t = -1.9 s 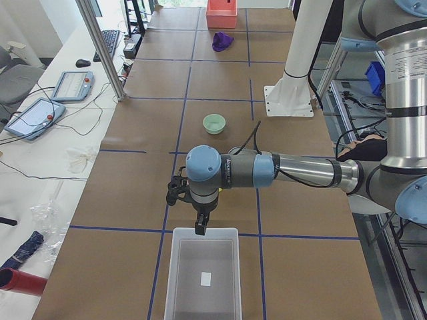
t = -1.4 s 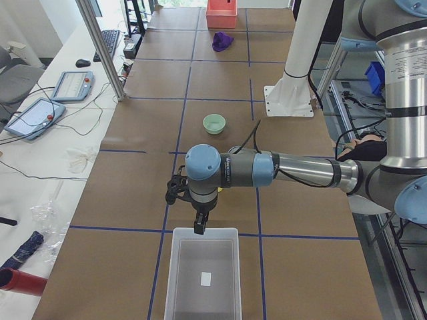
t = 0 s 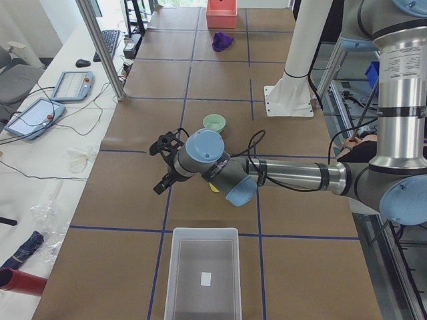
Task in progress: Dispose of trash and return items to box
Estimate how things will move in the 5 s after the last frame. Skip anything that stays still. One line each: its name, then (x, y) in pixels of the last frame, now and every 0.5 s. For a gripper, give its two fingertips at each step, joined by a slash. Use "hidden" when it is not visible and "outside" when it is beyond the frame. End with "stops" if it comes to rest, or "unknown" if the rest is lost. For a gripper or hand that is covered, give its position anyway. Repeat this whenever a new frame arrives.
yellow cup: (217, 181) (217, 181) (217, 181) (217, 181) (216, 181) (216, 181) (208, 196) (199, 211) (193, 226) (195, 241) (198, 256)
robot's left gripper: (159, 185)/(177, 168) (171, 166)/(186, 150) (188, 179)/(196, 162) (204, 190)/(207, 176) (211, 192)/(213, 181) (215, 192)/(216, 186) (216, 184)/(216, 183) (207, 198)/(207, 198) (183, 230)/(184, 229) (185, 256)/(185, 255) (190, 264)/(192, 262)

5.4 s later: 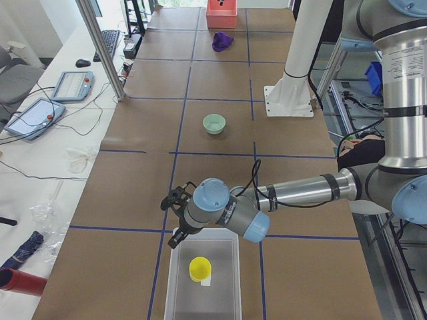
purple cloth: (222, 41) (222, 42) (222, 42) (222, 41) (220, 34) (219, 22) (216, 11) (215, 5) (219, 10) stops
robot's left gripper: (175, 244)/(189, 230) (162, 211)/(177, 192) (156, 201)/(171, 183) (154, 198)/(169, 180) (154, 198)/(170, 180) (154, 197)/(170, 179) (154, 197)/(170, 179) (155, 197)/(171, 179) (155, 197)/(171, 179) (162, 169)/(174, 151) (188, 135)/(191, 119)
robot's right gripper: (221, 6)/(219, 2) (214, 16)/(214, 11) (215, 38)/(215, 32) (221, 37)/(221, 35) (220, 22)/(220, 22) outside outside outside outside outside outside

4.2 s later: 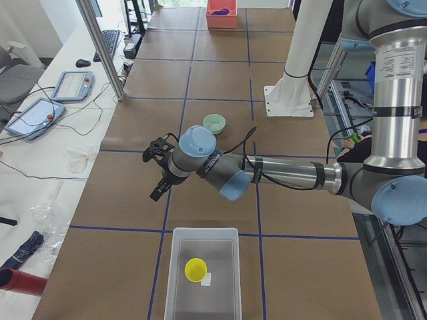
light green bowl: (214, 123) (214, 123) (214, 123) (214, 123) (214, 123) (214, 123) (214, 123) (213, 122) (209, 126) (191, 152) (173, 178)
robot's left gripper: (156, 193)/(171, 175) (169, 153)/(177, 136) (197, 133)/(198, 119) (210, 129)/(209, 119) (214, 127)/(213, 123) (213, 126)/(213, 121) (213, 132)/(214, 127) (214, 135)/(214, 131) (210, 127)/(210, 127) (187, 133)/(187, 133) (162, 178)/(162, 178)
robot's right gripper: outside outside outside stops

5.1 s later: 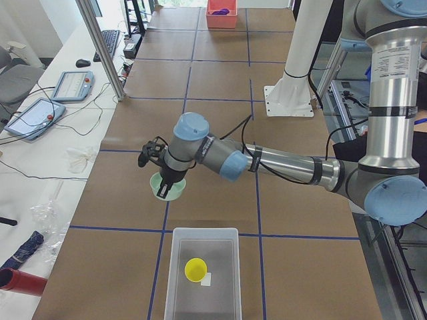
light green bowl: (167, 186) (184, 214) (201, 242) (211, 271) (208, 291) (195, 295) (188, 299) stops
robot's left gripper: (162, 196)/(162, 195) (202, 252)/(203, 251) (212, 274)/(212, 273) (201, 274)/(201, 272) (197, 283)/(202, 259) (183, 275)/(190, 247) (154, 244)/(164, 219) (169, 227)/(176, 205) (182, 233)/(188, 211) (188, 229)/(195, 206) (190, 230)/(197, 208)
robot's right gripper: (213, 0)/outside (213, 0)/outside (213, 0)/outside (212, 1)/outside (214, 2)/outside (215, 2)/outside (217, 3)/outside (219, 4)/outside (221, 7)/(220, 2) stops

